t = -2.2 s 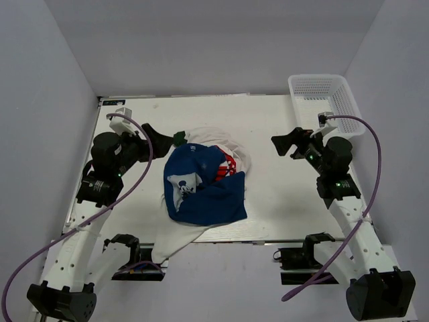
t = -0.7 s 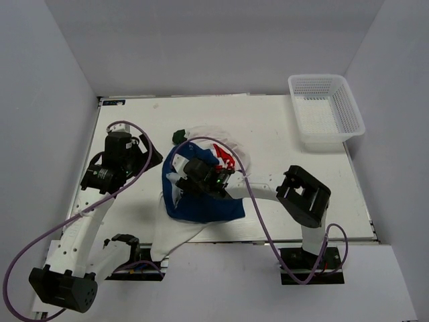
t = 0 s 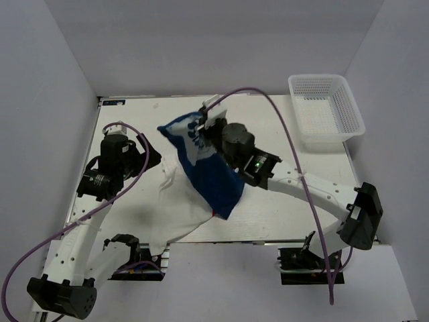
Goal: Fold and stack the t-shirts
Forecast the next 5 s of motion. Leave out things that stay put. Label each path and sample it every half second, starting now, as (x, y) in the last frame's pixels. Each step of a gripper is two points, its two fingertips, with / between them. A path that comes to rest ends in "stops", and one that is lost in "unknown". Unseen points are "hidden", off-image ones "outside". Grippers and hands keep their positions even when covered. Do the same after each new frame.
blue t-shirt with cartoon print: (204, 161) (254, 98) (294, 61) (324, 63) (349, 68) (337, 86) (325, 104) (320, 111) stops
white t-shirt with red print: (194, 191) (194, 191) (194, 191) (194, 191) (194, 191) (194, 191) (194, 191) (194, 189) (212, 153) (266, 94) (313, 78)
robot's left gripper: (139, 165)/(159, 155) (140, 166)/(161, 156) (141, 166)/(161, 156) (143, 165)/(163, 155) (148, 165)/(168, 155) (148, 163)/(168, 153) (147, 164)/(166, 154) (146, 168)/(166, 158) (145, 169)/(165, 159) (147, 168)/(167, 159) (150, 164)/(170, 154)
robot's right gripper: (200, 118)/(201, 118) (276, 35)/(276, 35) (306, 14)/(306, 14) (363, 8)/(363, 8) (334, 69)/(334, 69) (326, 83)/(347, 89) (238, 117)/(257, 111) (216, 173)/(227, 166) (230, 120)/(230, 120) (297, 18)/(297, 18) outside

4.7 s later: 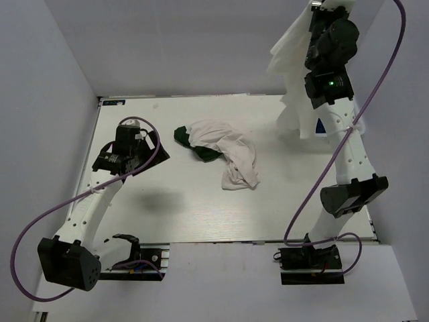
white t-shirt with red print: (302, 72) (323, 84) (326, 97) (325, 105) stops
white Charlie Brown t-shirt with green sleeves: (223, 149) (223, 149) (223, 149) (223, 149) (223, 149) (222, 149) (220, 151) (208, 144) (204, 115) (206, 152) (206, 190)
robot's left gripper: (148, 166)/(168, 156) (153, 160)/(172, 150) (165, 156)/(183, 147) (171, 149)/(189, 141) (175, 129)/(192, 122) (188, 130)/(189, 130) (186, 131)/(186, 131) (168, 99)/(168, 99) (95, 70)/(95, 70) (109, 64)/(109, 64) (151, 151)/(170, 143)
robot's right gripper: outside (369, 20)/(369, 20) (351, 58)/(351, 58) (324, 87)/(344, 91) (274, 104)/(296, 100) (247, 149)/(266, 143) (244, 160)/(244, 160) (273, 125)/(273, 125) (337, 79)/(337, 79) (317, 68)/(317, 68) (263, 141)/(284, 141)

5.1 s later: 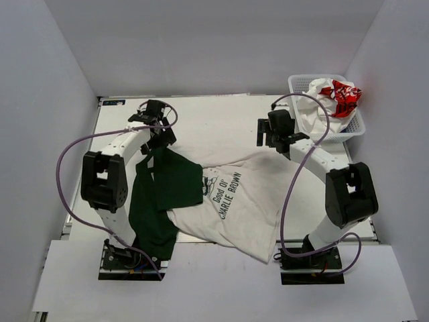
white Charlie Brown t-shirt with green sleeves: (206, 199) (204, 198) (204, 198) (204, 197) (204, 191) (203, 184) (202, 185) (204, 164) (206, 149) stops
robot's left gripper: (151, 152)/(170, 144) (151, 201)/(170, 190) (163, 209)/(171, 204) (167, 192)/(167, 192) (182, 91)/(182, 91) (174, 100)/(189, 92) (164, 152)/(182, 145) (165, 144)/(182, 137) (162, 143)/(180, 136) (157, 183)/(175, 173) (157, 189)/(175, 178)
robot's right gripper: (262, 139)/(282, 139) (261, 167)/(281, 169) (259, 177)/(278, 179) (257, 185)/(276, 187) (262, 168)/(281, 172) (262, 163)/(282, 165) (256, 181)/(276, 182) (260, 147)/(278, 151) (260, 142)/(280, 145) (250, 200)/(269, 199) (255, 196)/(255, 196)

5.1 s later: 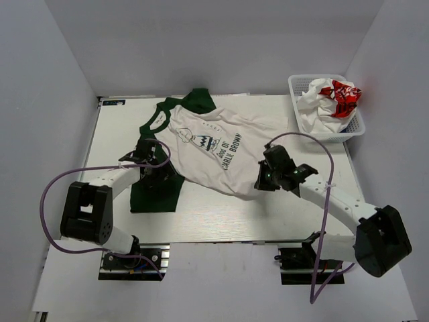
robot's left gripper: (157, 188)/(175, 178) (158, 184)/(175, 174) (156, 181)/(174, 170) (135, 207)/(151, 192) (130, 217)/(142, 199) (143, 203)/(143, 203) (140, 181)/(140, 181) (132, 162)/(132, 162) (133, 164)/(133, 164) stops
robot's right gripper: (256, 186)/(256, 186) (272, 160)/(272, 160) (263, 153)/(277, 155) (269, 165)/(283, 168) (265, 161)/(276, 163) (266, 163)/(269, 163) (270, 153)/(270, 153) (274, 148)/(274, 148) (266, 152)/(267, 152) (261, 162)/(271, 164) (263, 161)/(267, 161)

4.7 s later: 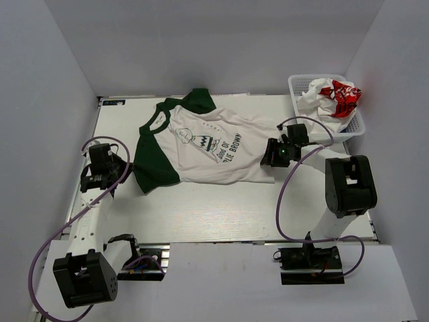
white Charlie Brown t-shirt with green sleeves: (205, 143) (205, 143) (205, 139) (203, 125) (201, 147) (189, 155) (199, 175) (199, 171) (198, 170) (201, 173) (202, 174)
robot's left gripper: (132, 167)/(132, 167) (132, 167)/(132, 167) (132, 167)/(132, 167) (103, 119)/(103, 119) outside (42, 7)/(42, 7) (135, 109)/(149, 101) (143, 113)/(159, 104) (154, 162)/(172, 153) (150, 169)/(168, 161) (154, 159)/(173, 151)
robot's right gripper: (261, 163)/(270, 164) (263, 160)/(267, 160) (266, 160)/(266, 160) (293, 115)/(293, 115) (371, 87)/(371, 87) (336, 67)/(336, 67) (269, 121)/(287, 121) (252, 136)/(269, 136) (248, 170)/(265, 173) (270, 166)/(287, 173) (262, 164)/(280, 167)

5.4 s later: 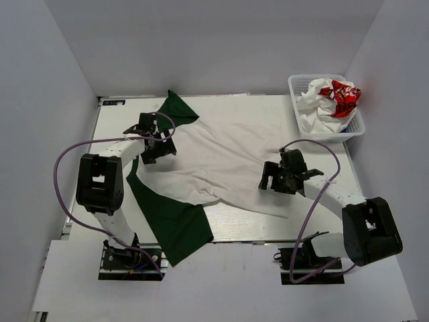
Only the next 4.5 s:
white Charlie Brown t-shirt with green sleeves: (202, 174) (204, 173) (204, 173) (205, 173) (206, 176) (207, 182) (207, 182) (207, 178) (207, 164) (206, 155)
robot's left gripper: (156, 161)/(175, 154) (156, 167)/(174, 160) (173, 169)/(191, 163) (193, 215)/(211, 212) (195, 229)/(213, 226) (193, 201)/(215, 201) (180, 146)/(200, 142) (167, 133)/(184, 128) (164, 116)/(181, 110) (166, 114)/(183, 108)
robot's right gripper: (260, 187)/(279, 190) (271, 176)/(290, 181) (267, 175)/(285, 179) (264, 196)/(281, 201) (273, 192)/(291, 201) (276, 173)/(295, 179) (265, 136)/(284, 140) (259, 134)/(277, 135) (256, 118)/(273, 120) (255, 113)/(272, 112)

